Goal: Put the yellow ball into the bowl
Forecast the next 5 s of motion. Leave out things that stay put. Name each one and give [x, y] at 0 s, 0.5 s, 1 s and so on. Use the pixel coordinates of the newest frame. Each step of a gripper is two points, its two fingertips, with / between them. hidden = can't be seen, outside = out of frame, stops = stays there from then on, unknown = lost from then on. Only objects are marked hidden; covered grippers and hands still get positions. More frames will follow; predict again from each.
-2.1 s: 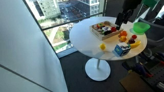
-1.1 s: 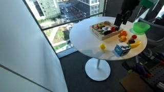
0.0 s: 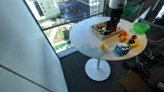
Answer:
yellow ball: [102, 47] [102, 47] [102, 47] [102, 47] [102, 47] [102, 47] [102, 47] [102, 47] [102, 47] [102, 46] [104, 43]
gripper: [115, 29]/[109, 34] [112, 32]/[107, 38] [111, 33]/[107, 39] [111, 35]/[107, 40] [109, 38]/[105, 43] [107, 39]/[103, 45] [106, 41]/[102, 47] [106, 43]/[102, 48] [105, 45]/[103, 48] [105, 45]/[103, 48] [105, 42]/[103, 46]

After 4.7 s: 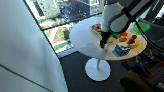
yellow ball: [102, 45] [105, 41] [108, 37] [112, 31] [119, 27] [125, 23] [129, 21] [130, 19] [130, 19] [132, 19] [136, 18]
gripper: [105, 44]/[103, 47] [107, 42]/[104, 45] [111, 37]/[107, 40] [116, 31]/[112, 33] [122, 27]/[117, 29] [129, 23]/[124, 25] [134, 20]/[128, 22] [134, 20]/[129, 21] [134, 20]/[129, 21] [137, 19]/[131, 20] [141, 19]/[135, 20]

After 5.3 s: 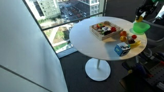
yellow ball: [139, 19] [141, 20] [144, 20] [144, 21] [144, 22] [145, 24] [143, 26] [140, 27] stops
gripper: [144, 20]/[137, 20] [146, 21]/[139, 21] [148, 20]/[141, 20] [148, 22]/[141, 22] [147, 23]/[141, 23] [149, 25]/[142, 25] [149, 27]/[142, 27] [151, 26]/[141, 26] [149, 25]/[139, 24] [145, 21]/[135, 21] [144, 17]/[134, 17]

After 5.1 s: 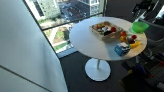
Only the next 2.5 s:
gripper: [144, 16]/[134, 17] [143, 13]/[133, 14] [144, 10]/[134, 11] [149, 6]/[138, 8] outside/[141, 2] outside

